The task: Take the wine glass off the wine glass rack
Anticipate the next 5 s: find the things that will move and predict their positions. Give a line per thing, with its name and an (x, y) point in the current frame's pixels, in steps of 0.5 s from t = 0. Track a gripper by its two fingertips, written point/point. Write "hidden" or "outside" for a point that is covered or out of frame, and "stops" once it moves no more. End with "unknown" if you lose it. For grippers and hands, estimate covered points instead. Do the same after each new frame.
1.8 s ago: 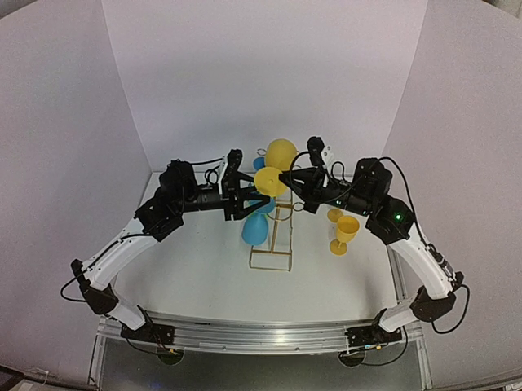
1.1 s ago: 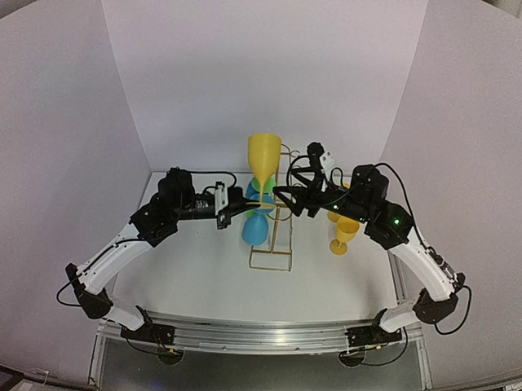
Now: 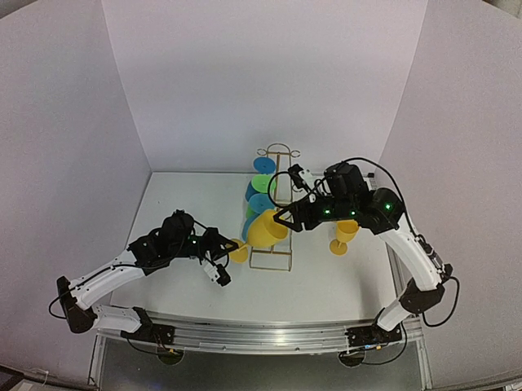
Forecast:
yellow wine glass: (262, 233) (266, 232) (276, 214) (342, 174) (384, 176) (380, 197) (374, 206) (370, 210) (369, 213) stops
left gripper: (238, 244)/(237, 248) (244, 243)/(243, 246) (249, 224)/(243, 244) (227, 202)/(232, 229) (221, 203)/(230, 232) (217, 204)/(228, 235) (224, 201)/(231, 233) (227, 200)/(234, 232) (228, 200)/(234, 231) (228, 200)/(234, 231) (221, 179)/(234, 207)
right gripper: (275, 214)/(274, 219) (276, 213)/(276, 216) (291, 197)/(291, 200) (362, 172)/(361, 177) (387, 169)/(386, 175) (387, 186)/(385, 191) (381, 195)/(379, 200) (378, 199)/(375, 205) (377, 202)/(374, 208) (376, 204)/(374, 211) (374, 190)/(373, 195)

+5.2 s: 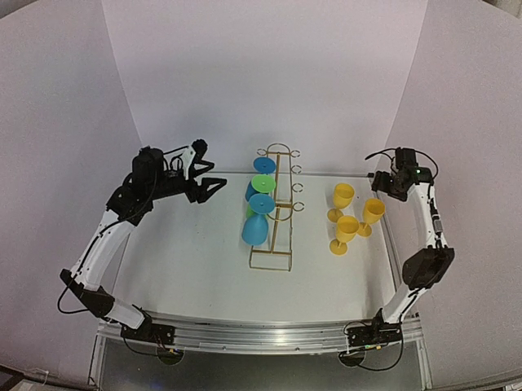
light blue wine glass: (257, 222) (257, 222) (257, 222) (256, 221) (256, 221) (250, 219) (243, 217) stops
left gripper: (214, 165)/(227, 182) (236, 179)/(243, 190) (254, 192)/(257, 198) (254, 195)/(256, 200) (252, 196)/(253, 200) (248, 196)/(249, 199) (243, 196)/(244, 198) stops
right gripper: (374, 184)/(372, 190) (370, 185)/(370, 192) (368, 187)/(368, 194) (368, 187)/(369, 194) (369, 187)/(369, 195) (369, 186)/(370, 194) (369, 184)/(371, 191) (367, 182)/(369, 189) (332, 187)/(333, 193) (284, 198)/(285, 202) (280, 206)/(281, 210)

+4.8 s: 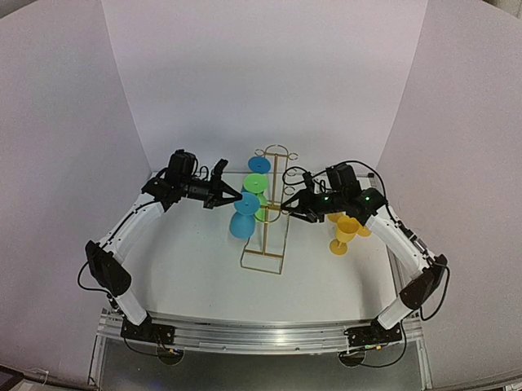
light blue wine glass: (244, 218) (242, 216) (234, 216) (206, 189) (215, 211) (218, 224) (216, 230) (212, 232) (208, 235) (198, 238) (199, 246)
left gripper: (241, 195)/(242, 198) (239, 194)/(240, 196) (230, 194)/(231, 196) (208, 193)/(208, 195) (207, 230)/(207, 233) (207, 249)/(207, 252) (203, 247)/(205, 251) (188, 229)/(196, 241) (173, 211)/(186, 231) (191, 228)/(197, 234) (189, 234)/(191, 238)
right gripper: (281, 205)/(282, 209) (279, 207)/(280, 210) (283, 204)/(284, 208) (285, 200)/(292, 209) (287, 182)/(290, 187) (264, 189)/(265, 193) (224, 215)/(224, 219) (218, 223)/(219, 226) (212, 230)/(213, 234) (202, 234)/(204, 238) (199, 244)/(201, 249)

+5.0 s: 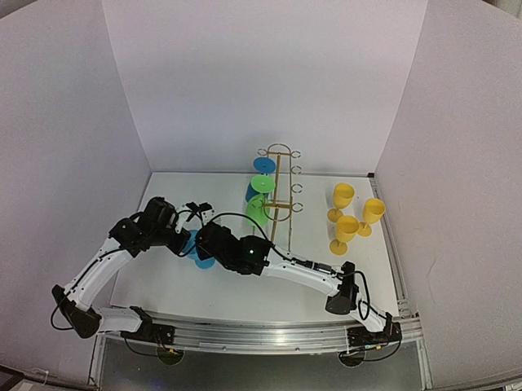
light blue wine glass: (199, 247) (170, 228) (168, 215) stops
green wine glass: (259, 202) (259, 202) (259, 202) (259, 202) (259, 202) (259, 202) (259, 202) (259, 202) (259, 203) (251, 201) (247, 200)
left gripper: (188, 235)/(191, 238) (163, 216)/(162, 221) (163, 204)/(160, 209) (165, 196)/(161, 203) (191, 165)/(191, 170) (239, 167)/(240, 170) (254, 176)/(256, 180) (254, 177)/(255, 180) (253, 178)/(253, 180) (251, 177)/(251, 179) (245, 175)/(246, 178)
right gripper: (199, 244)/(201, 249) (199, 235)/(203, 246) (204, 228)/(208, 241) (206, 226)/(211, 239) (249, 189)/(252, 203) (273, 172)/(274, 187) (271, 179)/(273, 193) (273, 186)/(275, 200) (276, 187)/(277, 200) stops

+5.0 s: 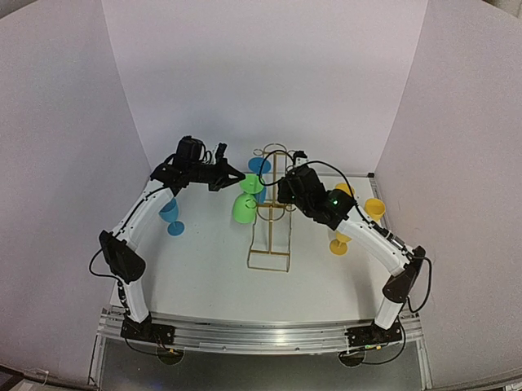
green wine glass: (247, 200) (240, 197) (214, 196) (209, 212) (216, 230) (214, 230) (215, 227) (213, 224) (211, 228) (208, 232) (201, 218)
left gripper: (245, 175)/(245, 178) (238, 172)/(238, 175) (218, 191)/(218, 194) (207, 242)/(207, 245) (208, 258)/(208, 260) (209, 256)/(209, 258) (198, 232)/(203, 246) (187, 205)/(197, 227) (192, 211)/(197, 224) (198, 216)/(197, 222) (194, 204)/(190, 210)
right gripper: (277, 187)/(279, 201) (279, 187)/(281, 201) (276, 183)/(279, 197) (261, 180)/(266, 191) (232, 197)/(237, 204) (221, 213)/(223, 218) (224, 214)/(225, 218) (219, 219)/(221, 223) (214, 222)/(215, 226) (208, 225)/(210, 229) (225, 204)/(229, 220)

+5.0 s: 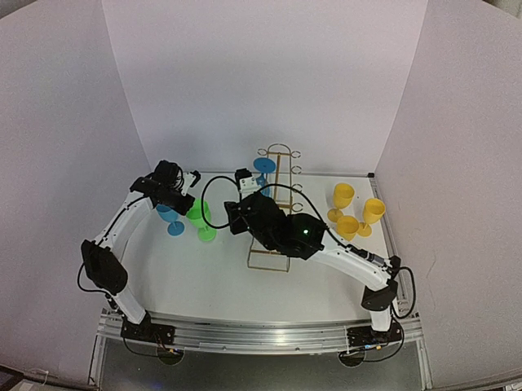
darker blue wine glass: (259, 184) (259, 184) (259, 184) (259, 184) (259, 184) (259, 184) (257, 184) (254, 181) (254, 177) stops
left gripper: (194, 204)/(190, 210) (203, 201)/(198, 208) (200, 200)/(196, 206) (203, 195)/(198, 202) (211, 161)/(213, 164) (245, 157)/(246, 160) (252, 156)/(254, 159) (254, 157)/(256, 160) stops
right gripper: (225, 204)/(229, 220) (233, 204)/(238, 220) (238, 199)/(242, 215) (250, 185)/(254, 199) (272, 160)/(273, 174) (268, 165)/(269, 177) (264, 165)/(266, 176) (262, 165)/(263, 176) (260, 165)/(262, 176) (260, 165)/(263, 176) (267, 167)/(269, 178)

